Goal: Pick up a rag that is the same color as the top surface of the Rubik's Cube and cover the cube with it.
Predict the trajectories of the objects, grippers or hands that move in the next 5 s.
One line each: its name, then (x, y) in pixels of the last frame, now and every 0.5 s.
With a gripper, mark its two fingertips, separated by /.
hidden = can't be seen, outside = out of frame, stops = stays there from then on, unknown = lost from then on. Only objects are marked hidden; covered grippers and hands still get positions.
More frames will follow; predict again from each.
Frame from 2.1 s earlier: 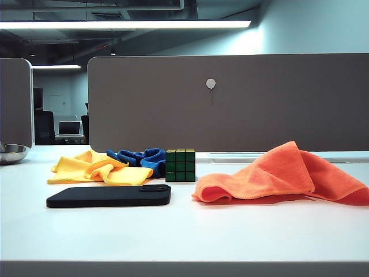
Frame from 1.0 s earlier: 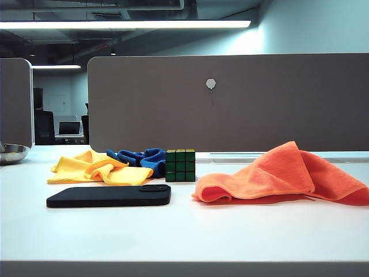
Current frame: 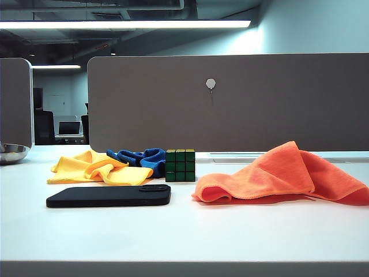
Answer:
robot's left gripper: outside outside outside outside outside outside (10, 37)/(12, 36) (53, 120)/(75, 116) (79, 127)/(102, 126) (78, 158)/(104, 157) (86, 153)/(111, 152)
robot's right gripper: outside outside outside outside (313, 6)/(313, 6) (290, 11)/(290, 11) (284, 14)/(284, 14) stops

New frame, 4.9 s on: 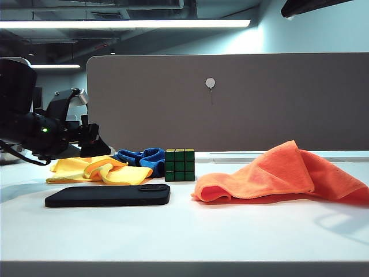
yellow rag: (99, 170) (99, 168) (126, 140) (150, 120) (158, 119) (170, 144) (174, 157) (170, 158) (161, 154) stops
Rubik's Cube: (180, 166) (180, 166) (180, 166) (180, 166) (180, 166) (180, 166) (180, 166) (176, 166) (170, 167) stops
robot's left gripper: (85, 153)/(110, 152) (91, 172)/(95, 172) (120, 124)/(120, 124) (159, 88)/(159, 88) (167, 86)/(167, 86) (177, 111)/(178, 111) (186, 136)/(188, 136) (176, 154)/(204, 140) (169, 121)/(196, 104) (170, 93)/(197, 74) (165, 36)/(176, 29)
robot's right gripper: (283, 14)/(283, 14) (283, 14)/(283, 14) (283, 14)/(283, 14) (282, 17)/(282, 17) (283, 17)/(283, 17) (283, 17)/(283, 17) (283, 18)/(283, 18) (283, 18)/(283, 18) (283, 21)/(283, 21) (283, 20)/(283, 20) (279, 3)/(279, 3)

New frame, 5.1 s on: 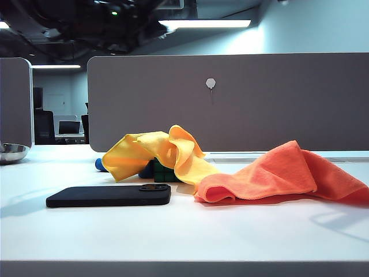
robot's left gripper: (163, 32)/(166, 30) (102, 25)/(102, 25) (86, 21)/(86, 21) (70, 3)/(70, 3) outside outside outside outside stops

